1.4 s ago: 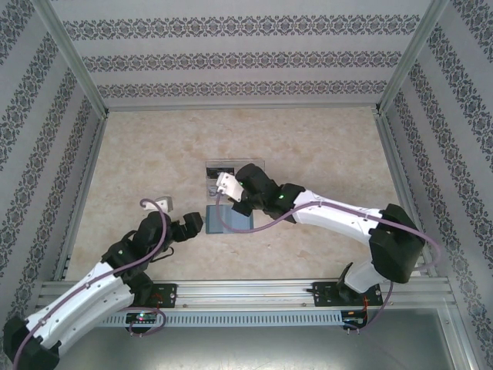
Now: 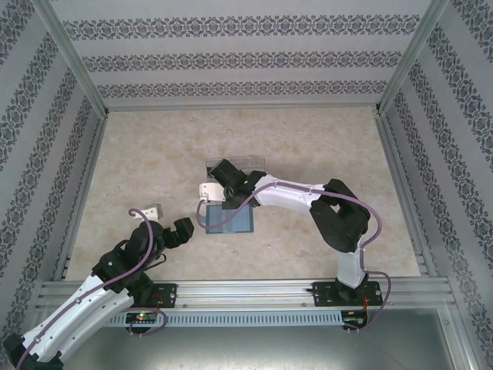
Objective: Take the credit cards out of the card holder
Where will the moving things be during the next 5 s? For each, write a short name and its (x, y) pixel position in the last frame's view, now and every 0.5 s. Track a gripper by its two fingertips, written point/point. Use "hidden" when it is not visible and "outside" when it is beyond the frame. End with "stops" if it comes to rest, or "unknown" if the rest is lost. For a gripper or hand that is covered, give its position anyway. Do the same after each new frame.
robot's left gripper: (161, 226)/(184, 216) (161, 226)/(184, 216) (161, 226)/(184, 216) (161, 226)/(184, 217) (161, 226)/(184, 217) (165, 227)/(188, 219) (188, 224)/(202, 220) (205, 219)/(213, 217) (213, 219)/(219, 217) (215, 214)/(222, 212) (217, 220)/(224, 218)
robot's right gripper: (224, 192)/(224, 191) (222, 189)/(222, 183) (222, 190)/(223, 180) (223, 193)/(225, 181) (224, 186)/(226, 175) (232, 174)/(238, 164) (256, 184)/(257, 184) (253, 207)/(253, 207) stops

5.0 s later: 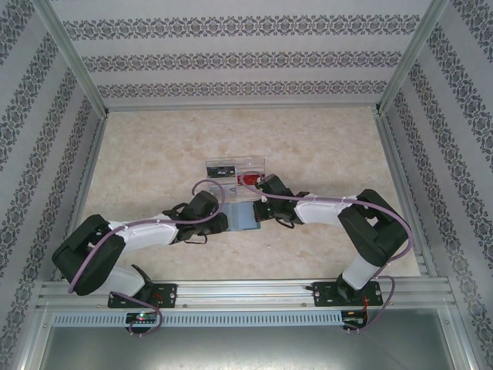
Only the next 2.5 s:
robot's left gripper: (217, 220)/(224, 218) (221, 218)/(228, 216) (186, 199)/(213, 191) (131, 188)/(160, 175) (117, 180)/(145, 171) (124, 185)/(150, 175)
robot's right gripper: (256, 209)/(256, 208) (256, 208)/(256, 208) (267, 189)/(280, 187) (300, 175)/(331, 174) (325, 173)/(354, 176) (325, 171)/(352, 174)

